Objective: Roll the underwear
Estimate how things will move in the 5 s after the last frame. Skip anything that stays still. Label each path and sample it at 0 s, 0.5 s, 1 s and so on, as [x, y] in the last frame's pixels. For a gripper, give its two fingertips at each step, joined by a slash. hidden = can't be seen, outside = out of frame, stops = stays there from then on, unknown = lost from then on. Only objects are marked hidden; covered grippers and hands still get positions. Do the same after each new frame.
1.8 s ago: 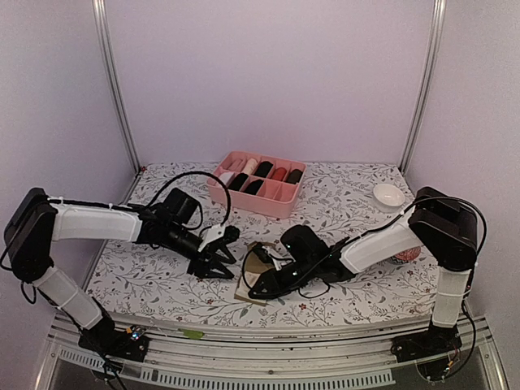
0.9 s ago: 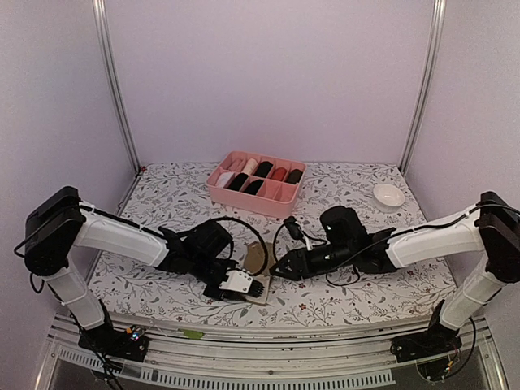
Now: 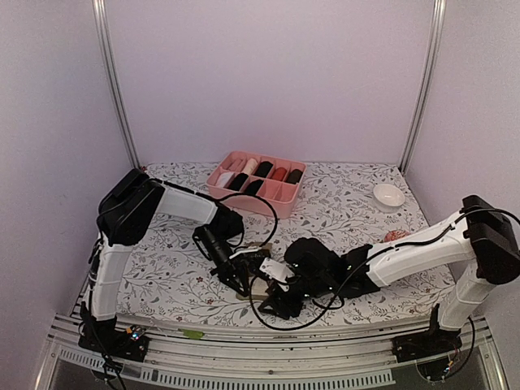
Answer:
tan underwear: [257, 273] [256, 274] [256, 276] [254, 281] [254, 283] [254, 283] [254, 283] [254, 284] [253, 284] [252, 287] [250, 290]
robot's left gripper: [247, 295]/[246, 296] [245, 299]/[244, 299] [241, 285]/[238, 288] [198, 205]/[201, 239] [227, 295]/[221, 319] [245, 292]/[241, 310] [246, 300]/[245, 304] [245, 297]/[244, 300] [245, 298]/[244, 299] [243, 299]/[242, 299] [215, 257]/[211, 270]
robot's right gripper: [260, 309]/[268, 293] [250, 311]/[255, 292] [249, 305]/[250, 304] [254, 305]/[255, 305] [254, 303]/[254, 303] [251, 302]/[251, 302] [257, 288]/[261, 289] [289, 277]/[295, 271] [253, 305]/[258, 288] [252, 300]/[252, 299] [250, 307]/[251, 306]

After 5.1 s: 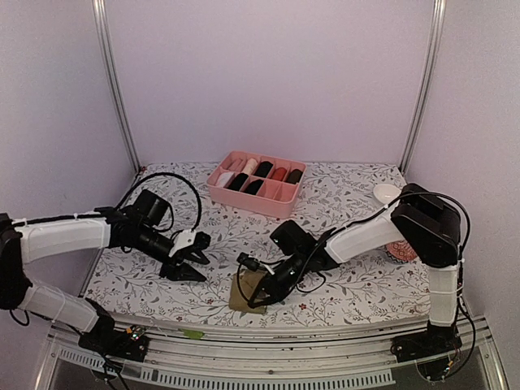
robot's left gripper: [209, 264]/[206, 280] [233, 301]/[227, 320] [245, 296]/[243, 304] [242, 298]/[240, 302] [243, 290]/[242, 292] [242, 289]/[241, 290] [241, 288]/[240, 289] [241, 288]/[240, 289] [239, 281]/[235, 286] [207, 245]/[206, 263] [232, 283]/[227, 302]
robot's right gripper: [251, 305]/[251, 305] [249, 302]/[250, 303] [249, 301]/[250, 301] [267, 282]/[271, 280] [269, 307]/[276, 295] [240, 304]/[246, 288] [243, 302]/[248, 286] [252, 301]/[257, 283] [252, 296]/[252, 293] [253, 297]/[253, 296] [248, 301]/[249, 301]

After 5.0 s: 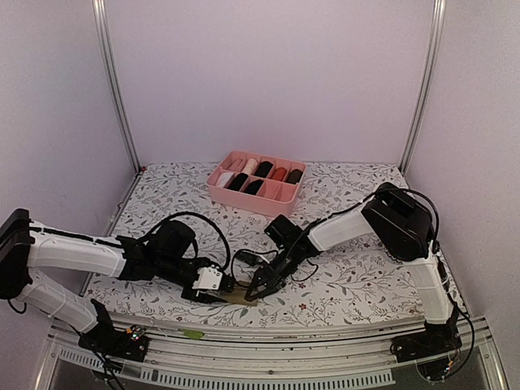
robot's left gripper: [231, 282]/[226, 301] [235, 290]/[233, 294] [233, 282]/[231, 286] [234, 282]/[233, 284] [235, 283]/[234, 284] [235, 285]/[234, 286] [235, 284]/[233, 286] [206, 230]/[204, 248] [232, 279]/[226, 302] [238, 283]/[234, 298] [240, 287]/[238, 293]
robot's right gripper: [248, 301]/[249, 301] [247, 298]/[249, 299] [267, 283]/[273, 281] [243, 286]/[250, 273] [239, 288]/[246, 271] [238, 291]/[243, 275] [242, 291]/[243, 289] [247, 292]/[248, 291] [246, 293]/[247, 292] [245, 294]/[246, 293] [250, 290]/[253, 289]

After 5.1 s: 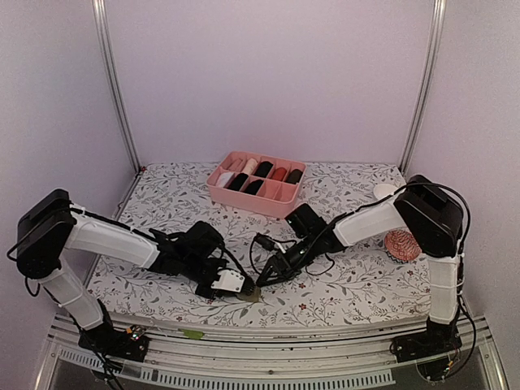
tan underwear: [244, 291] [251, 206] [256, 154] hidden hidden hidden hidden hidden hidden [269, 188] hidden
pink divided organizer box: [257, 184] [257, 184] [257, 184] [257, 184] [257, 184] [257, 184] [257, 184] [257, 184] [257, 184] [256, 185] [249, 195]
robot's left gripper: [237, 288]/[235, 294] [240, 202]/[242, 207] [248, 160]/[252, 163] [267, 186]/[270, 189] [255, 181]/[258, 184] [264, 180]/[267, 184] [263, 177]/[267, 181] [255, 175]/[258, 178] [264, 188]/[267, 192] [258, 192]/[262, 195] [240, 211]/[244, 213]
robot's right gripper: [258, 283]/[263, 283] [295, 225]/[310, 226] [315, 211]/[338, 215] [322, 219]/[347, 224] [323, 221]/[347, 226] [323, 222]/[348, 227] [324, 223]/[348, 228] [324, 226]/[349, 231] stops

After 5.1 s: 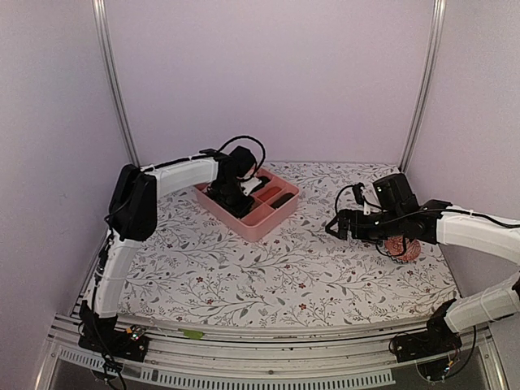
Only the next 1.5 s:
robot's left gripper: [240, 214]/[244, 217] [239, 205]/[250, 216] [224, 183]/[238, 200] [177, 131]/[197, 141]
robot's right gripper: [326, 229]/[351, 234] [330, 228]/[355, 233] [330, 224]/[355, 229] [353, 176]/[380, 182]

